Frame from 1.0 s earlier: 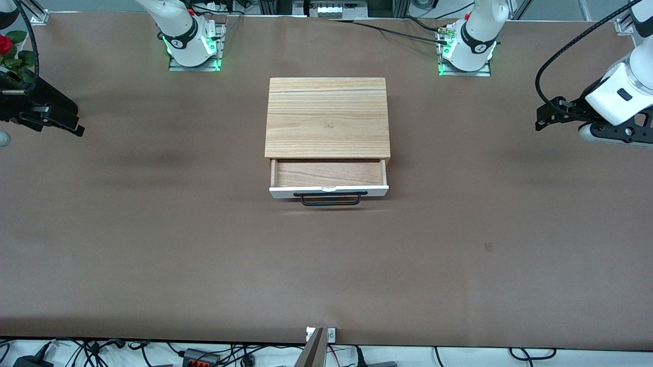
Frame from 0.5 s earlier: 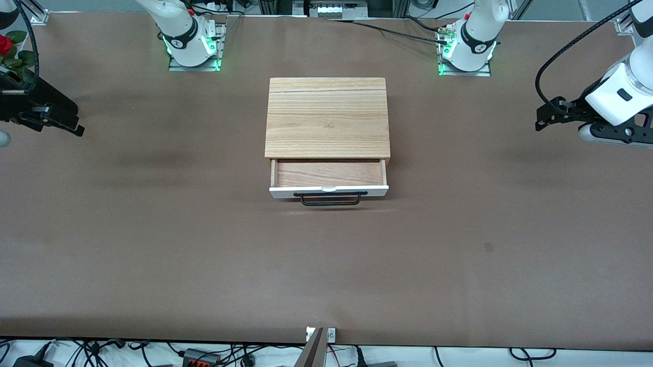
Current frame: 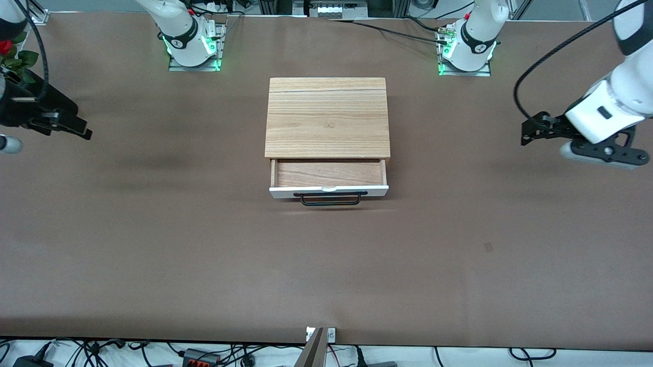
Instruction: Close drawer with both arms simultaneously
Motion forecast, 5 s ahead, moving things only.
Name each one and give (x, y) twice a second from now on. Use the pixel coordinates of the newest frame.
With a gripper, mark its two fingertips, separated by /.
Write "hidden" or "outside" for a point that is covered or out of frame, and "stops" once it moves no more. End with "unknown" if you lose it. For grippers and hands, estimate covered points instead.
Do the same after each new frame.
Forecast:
wooden drawer with white front: (329, 155) (329, 155) (329, 155) (329, 155) (329, 155) (329, 151) (329, 139) (329, 131) stops
robot's left gripper: (522, 143)/(562, 150) (458, 170)/(494, 180) (405, 197)/(435, 206) (376, 199)/(405, 208) (375, 195)/(402, 204) (374, 191)/(402, 199) (373, 180)/(401, 188) (371, 171)/(398, 179) (371, 167)/(397, 175) (371, 169)/(397, 177) (388, 197)/(417, 205)
robot's right gripper: (56, 134)/(92, 137) (142, 164)/(173, 162) (203, 204)/(232, 202) (251, 215)/(279, 216) (265, 204)/(293, 204) (263, 194)/(291, 194) (262, 180)/(290, 180) (260, 171)/(288, 170) (260, 168)/(288, 167) (256, 171)/(285, 170) (196, 188)/(229, 189)

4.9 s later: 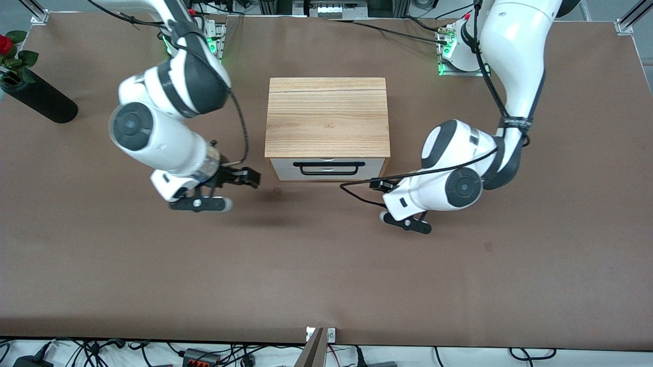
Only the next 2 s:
robot's left gripper: (376, 188)/(404, 196) (442, 191)/(477, 198) (532, 175)/(570, 175) (549, 166)/(588, 165) (539, 132)/(579, 132)
robot's right gripper: (220, 185)/(252, 186) (128, 176)/(165, 176) (82, 146)/(120, 146) (72, 131)/(108, 132) (61, 124)/(98, 127)

